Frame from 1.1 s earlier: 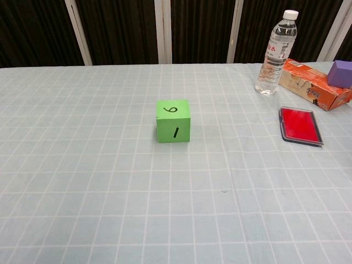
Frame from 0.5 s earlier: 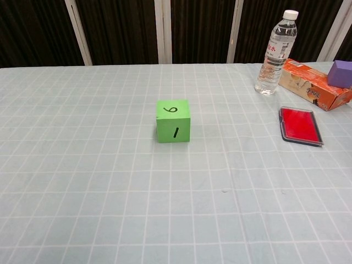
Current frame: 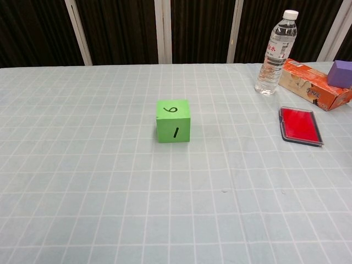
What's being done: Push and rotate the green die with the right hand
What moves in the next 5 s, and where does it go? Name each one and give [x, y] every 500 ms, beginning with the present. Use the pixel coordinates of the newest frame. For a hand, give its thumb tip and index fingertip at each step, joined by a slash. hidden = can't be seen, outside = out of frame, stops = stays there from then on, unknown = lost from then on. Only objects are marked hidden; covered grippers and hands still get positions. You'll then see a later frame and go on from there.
green die: [173, 121] [173, 121] [173, 121] [173, 121] [173, 121] [173, 121] [173, 121] [173, 122] [174, 122] [173, 125] [170, 131]
five-fingered robot hand: outside [343, 103]/[315, 59] [301, 85]/[238, 73] [255, 89]/[200, 89] [230, 91]/[181, 95] [213, 96]/[168, 100] [211, 98]/[168, 101] [217, 100]/[172, 102] [229, 98]/[184, 102] [237, 102]/[188, 106] [240, 110]/[187, 114]

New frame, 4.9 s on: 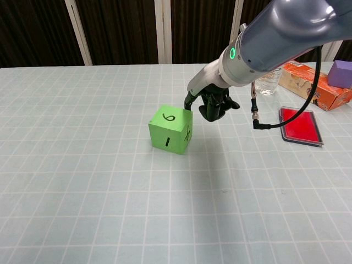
green die: [171, 129] [166, 136] [161, 142] [154, 148] [149, 151] [142, 150] [136, 149] [132, 147] stops
five-fingered robot hand: [239, 107]/[187, 111] [241, 121]/[185, 126] [243, 132]/[183, 142] [239, 150]/[173, 163] [223, 162]/[153, 174] [208, 164]/[141, 173] [191, 166]/[126, 169] [183, 168]/[118, 166] [177, 171]/[110, 166] [252, 156]/[177, 150] [295, 87]/[253, 73]

